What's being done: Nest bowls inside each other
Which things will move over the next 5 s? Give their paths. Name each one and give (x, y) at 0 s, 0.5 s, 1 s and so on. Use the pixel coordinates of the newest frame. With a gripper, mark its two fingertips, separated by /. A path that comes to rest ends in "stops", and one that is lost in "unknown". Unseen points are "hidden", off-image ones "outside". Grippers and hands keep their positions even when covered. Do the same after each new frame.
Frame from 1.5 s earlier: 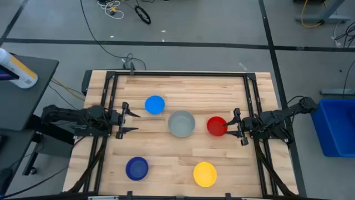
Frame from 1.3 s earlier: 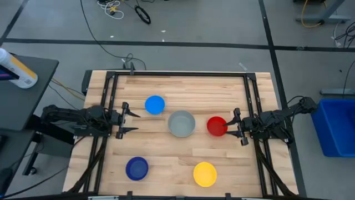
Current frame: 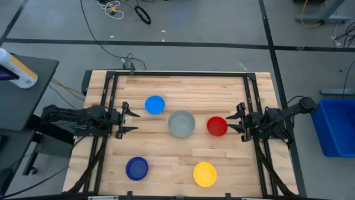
red bowl: (217, 126) (217, 126) (217, 126) (217, 126) (217, 126) (210, 123) (204, 119) (195, 121) (185, 124) (180, 123) (181, 123)
robot's right gripper: (227, 124)/(226, 117) (230, 125)/(228, 119) (221, 125)/(221, 119) (217, 124)/(220, 118) (219, 120)/(223, 114) (218, 122)/(218, 122) (208, 111)/(209, 111) (188, 114)/(188, 114) (182, 116)/(184, 113) (168, 108)/(170, 103) (160, 115)/(161, 109)

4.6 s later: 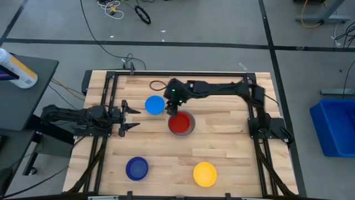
light blue bowl: (155, 105) (155, 105) (155, 105) (160, 100) (169, 103) (177, 117) (179, 120) (179, 120) (181, 120) (183, 119) (186, 115)
robot's right gripper: (165, 110)/(167, 104) (159, 116)/(160, 109) (158, 116)/(158, 110) (161, 107)/(161, 107) (171, 112)/(171, 112) (176, 126)/(176, 126) (173, 130)/(173, 130) (178, 129)/(178, 129) (178, 127)/(178, 127) (180, 127)/(180, 127) (183, 125)/(184, 124)

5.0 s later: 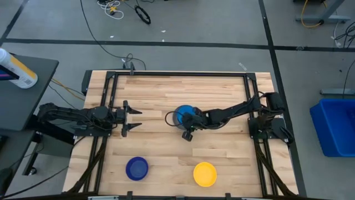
yellow bowl: (205, 174) (205, 174) (205, 174) (205, 174) (204, 175) (204, 177) (203, 179) (202, 179) (202, 179) (198, 174) (186, 140)
robot's right gripper: (183, 125)/(184, 124) (185, 126)/(188, 120) (188, 131)/(190, 124) (201, 157)/(205, 149) (207, 169)/(211, 161) (208, 171)/(211, 164) (209, 170)/(212, 163) (207, 174)/(209, 168) (207, 173)/(210, 168) (200, 163)/(200, 163) (188, 130)/(188, 130)

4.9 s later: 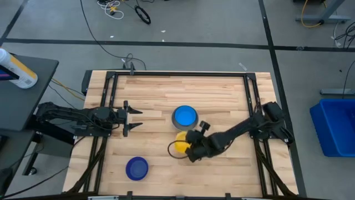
yellow bowl: (186, 143) (184, 123) (185, 117) (188, 119) (187, 116) stops
robot's left gripper: (143, 113)/(143, 123) (143, 113)/(143, 123) (143, 114)/(143, 124) (143, 114)/(143, 124) (143, 114)/(143, 124) (143, 114)/(143, 124) (143, 114)/(143, 124) (143, 114)/(143, 124) (143, 114)/(143, 124) (144, 119)/(143, 128) (142, 140)/(139, 149)
robot's right gripper: (189, 133)/(189, 133) (187, 104)/(187, 104) (194, 111)/(194, 111) (192, 111)/(193, 111) (191, 108)/(194, 103) (190, 107)/(193, 103) (188, 100)/(191, 97) (189, 101)/(189, 101) (176, 115)/(176, 115) (183, 139)/(185, 136) (203, 145)/(206, 140)

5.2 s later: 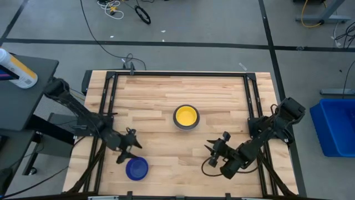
dark blue bowl: (137, 168) (137, 168) (158, 154) (171, 138) (181, 122) (184, 117) (185, 119) stops
robot's left gripper: (142, 148)/(139, 157) (143, 153)/(141, 162) (158, 143)/(158, 143) (177, 108)/(177, 108) (188, 106)/(188, 106) (184, 108)/(184, 108) (186, 112)/(186, 112) (188, 108)/(188, 114) (188, 102)/(186, 114) (150, 109)/(144, 123) (137, 128)/(129, 140)
robot's right gripper: (204, 145)/(207, 140) (204, 147)/(207, 143) (206, 149)/(207, 145) (206, 149)/(207, 145) (207, 151)/(208, 147) (207, 151)/(208, 147) (207, 151)/(208, 148) (207, 151)/(209, 147) (207, 150)/(208, 146) (218, 158)/(219, 153) (252, 170)/(249, 165)

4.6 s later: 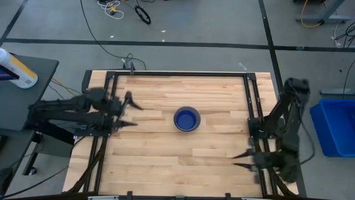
robot's left gripper: (144, 111)/(138, 125) (139, 127)/(133, 139) (136, 128)/(130, 141) (136, 127)/(131, 140) (136, 122)/(132, 135) (137, 120)/(134, 133) (138, 115)/(137, 128) (136, 99)/(137, 111) (138, 100)/(140, 113) (140, 108)/(139, 120) (139, 107)/(140, 120)
robot's right gripper: (231, 162)/(230, 157) (259, 171)/(254, 167) (240, 162)/(237, 157) (222, 137)/(221, 132) (241, 137)/(238, 132) (227, 136)/(226, 132) (222, 113)/(223, 109) (221, 107)/(222, 104) stops

